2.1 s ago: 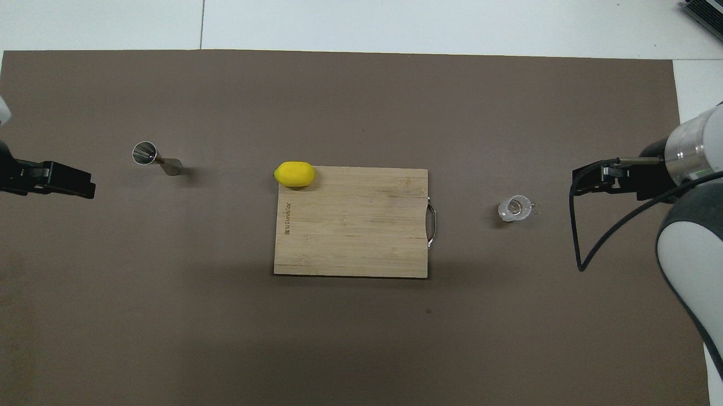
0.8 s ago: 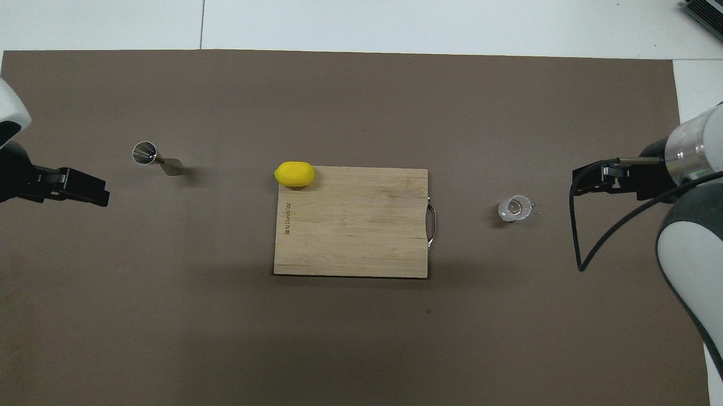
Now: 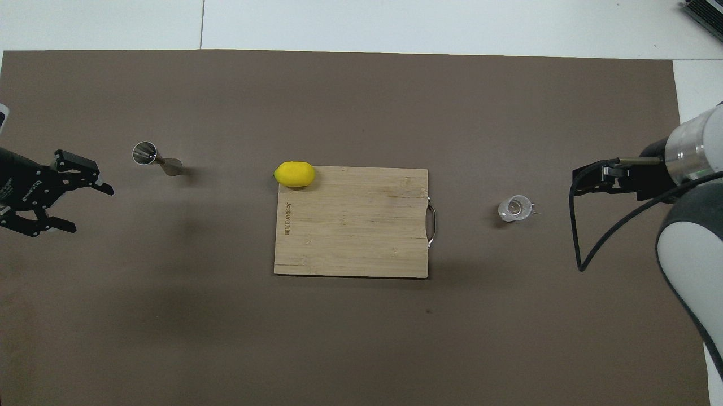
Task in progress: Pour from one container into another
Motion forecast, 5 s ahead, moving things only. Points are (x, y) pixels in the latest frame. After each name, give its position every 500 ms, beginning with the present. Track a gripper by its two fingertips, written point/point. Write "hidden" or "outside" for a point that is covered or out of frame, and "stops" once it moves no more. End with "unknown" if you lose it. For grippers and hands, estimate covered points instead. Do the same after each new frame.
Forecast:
metal jigger: (157, 159) (157, 159) (157, 159) (157, 159) (157, 159) (157, 159) (157, 158) (156, 157) (179, 146) (255, 147) (335, 168)
robot's left gripper: (105, 191)/(69, 226) (105, 164)/(107, 212) (96, 151)/(117, 187) (116, 141)/(140, 168) (129, 139)/(152, 164) (131, 140)/(152, 162) (133, 141)/(152, 161) (137, 143)/(151, 157) (149, 129)/(162, 145) (248, 127)/(258, 147) (330, 152)/(341, 172)

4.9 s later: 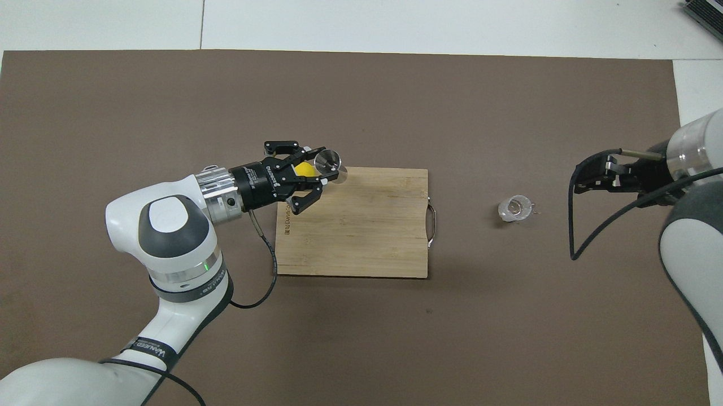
metal jigger: (331, 166) (367, 182) (390, 181) (401, 185) stops
small clear cup: (515, 209) (515, 209) (515, 209) (515, 209) (515, 209) (515, 209) (515, 209) (513, 199) (482, 168) (450, 162) (432, 166)
robot's left gripper: (323, 149)/(334, 169) (365, 171)/(378, 190) (385, 166)/(399, 185) (399, 174)/(413, 192) (397, 174)/(411, 191) (385, 168)/(410, 198) (382, 157)/(411, 191) (344, 111)/(374, 154) (258, 62)/(282, 114) (184, 51)/(197, 107) (169, 114)/(139, 153)
robot's right gripper: (638, 199)/(579, 187) (609, 223)/(566, 187) (598, 239)/(568, 195) (576, 219)/(557, 178) (550, 220)/(535, 183) (527, 224)/(515, 188) (519, 223)/(509, 193) (515, 210)/(510, 189) (484, 179)/(483, 157) (450, 177)/(449, 154) (439, 177)/(435, 154)

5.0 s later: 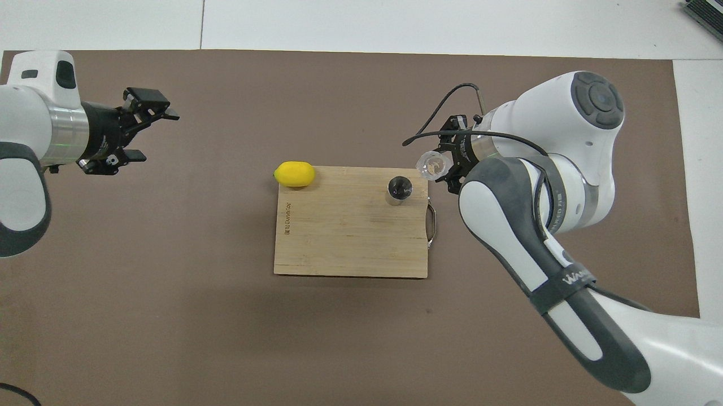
small clear cup: (432, 166) (425, 170) (419, 175) hidden hidden hidden hidden hidden hidden (421, 175) (447, 174)
robot's left gripper: (169, 115)/(138, 153) (132, 172)/(78, 180) (98, 196)/(38, 198) (97, 193)/(36, 194) (78, 201)/(12, 202) (74, 199)/(8, 200) (81, 199)/(16, 199) (92, 201)/(28, 199) stops
robot's right gripper: (439, 177)/(434, 154) (438, 180)/(430, 157) (435, 178)/(424, 156) (434, 178)/(420, 158) (434, 176)/(419, 157) (439, 175)/(423, 157) (438, 174)/(422, 155) (435, 175)/(420, 157) (429, 181)/(415, 161) (437, 180)/(427, 159) (458, 181)/(451, 158)

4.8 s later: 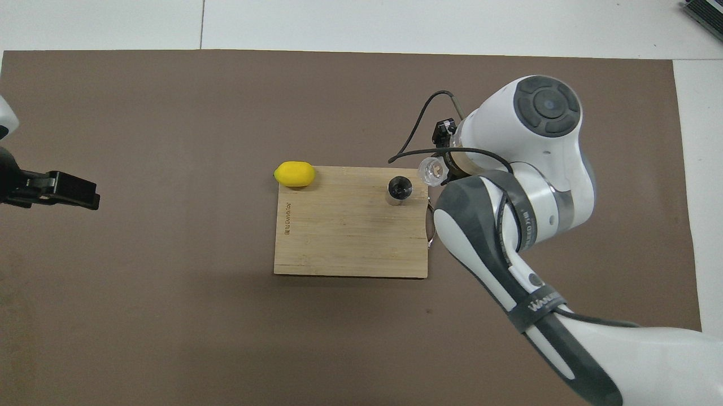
small clear cup: (433, 170) (470, 179) (500, 188) (510, 195) (513, 199) stops
robot's right gripper: (445, 180)/(437, 157) (477, 190)/(473, 169) (500, 199)/(498, 179) (511, 206)/(508, 185) (515, 212)/(513, 190) (536, 210)/(534, 170) (554, 209)/(532, 172) (569, 195)/(524, 181) (633, 178)/(576, 169) (653, 186)/(591, 179) (656, 192)/(594, 186)

